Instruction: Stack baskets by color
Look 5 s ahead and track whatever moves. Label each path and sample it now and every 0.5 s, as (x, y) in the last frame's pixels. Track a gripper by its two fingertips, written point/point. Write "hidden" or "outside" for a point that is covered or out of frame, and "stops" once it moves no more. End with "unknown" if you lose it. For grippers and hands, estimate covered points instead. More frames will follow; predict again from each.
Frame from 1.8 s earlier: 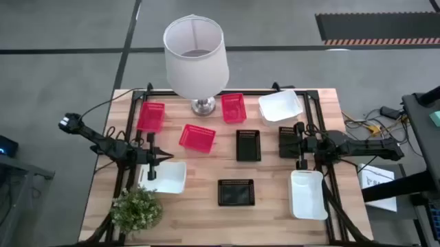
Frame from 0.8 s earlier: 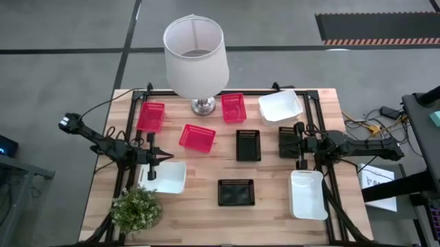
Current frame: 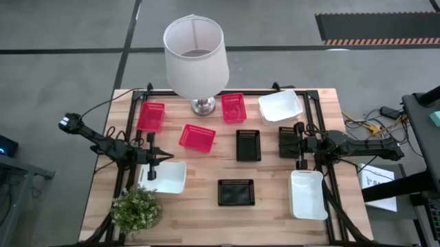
robot's left gripper: (174, 158)/(174, 158) (174, 157)/(174, 157) (174, 158)/(174, 158) (169, 152)/(169, 152) (156, 140)/(156, 140) stops
robot's right gripper: (276, 148)/(276, 148) (276, 148)/(276, 148) (276, 148)/(276, 148) (276, 148)/(276, 148) (276, 147)/(276, 147) (276, 147)/(276, 147) (280, 143)/(280, 143) (278, 134)/(278, 134) (265, 137)/(265, 137) (263, 143)/(263, 138) (257, 154)/(256, 144)

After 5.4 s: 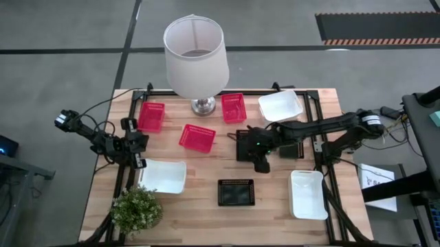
black plastic basket: (248, 145) (248, 145) (248, 145) (260, 142) (279, 137) (292, 137) (294, 139) (294, 140) stops
robot's right gripper: (249, 162)/(248, 153) (247, 167)/(247, 159) (248, 162)/(248, 161) (253, 160)/(253, 160) (280, 151)/(280, 151) (293, 153)/(293, 153) (292, 154)/(292, 152) (292, 156)/(292, 153) (291, 155)/(291, 154) (286, 154)/(286, 154) (282, 156)/(282, 156)

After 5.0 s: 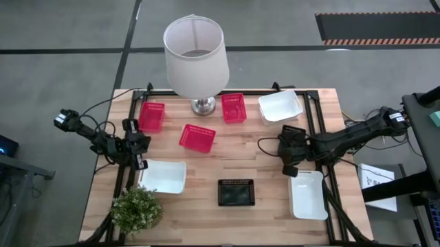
robot's left gripper: (154, 141)/(154, 141) (158, 144)/(158, 144) (168, 146)/(168, 146) (202, 146)/(202, 146) (225, 141)/(225, 141) (220, 143)/(220, 143) (215, 140)/(215, 140) (218, 155)/(218, 155) (217, 154)/(217, 154) (211, 143)/(215, 146) (210, 138)/(217, 142)
robot's right gripper: (282, 156)/(282, 156) (257, 152)/(257, 152) (251, 143)/(251, 143) (260, 132)/(260, 132) (269, 129)/(269, 129) stops

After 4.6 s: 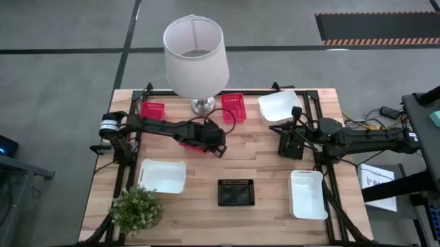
red plastic basket: (197, 139) (197, 139) (197, 138) (186, 130) (171, 122) (154, 115) (148, 112) (146, 112) stops
robot's left gripper: (211, 139)/(216, 143) (210, 138)/(216, 142) (212, 142)/(213, 143) (203, 144)/(203, 144) (173, 140)/(173, 140) (153, 132)/(153, 132) stops

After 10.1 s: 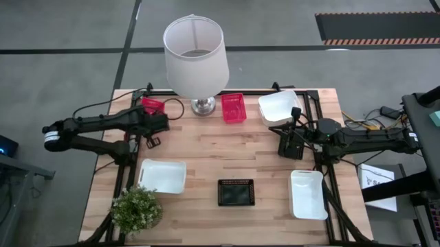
robot's left gripper: (150, 126)/(150, 126) (141, 118)/(141, 118) (141, 120)/(141, 120) (137, 121)/(137, 121) (144, 119)/(144, 119) (186, 128)/(186, 128) (210, 151)/(210, 151) (212, 156)/(212, 156) stops
robot's right gripper: (269, 128)/(269, 128) (269, 128)/(269, 128) (269, 128)/(269, 128) (269, 128)/(269, 128) (268, 129)/(268, 129) (266, 132)/(266, 132) (260, 137)/(260, 137) (259, 144)/(259, 144) (258, 151)/(258, 151) (259, 158)/(259, 158) (253, 163)/(253, 163)

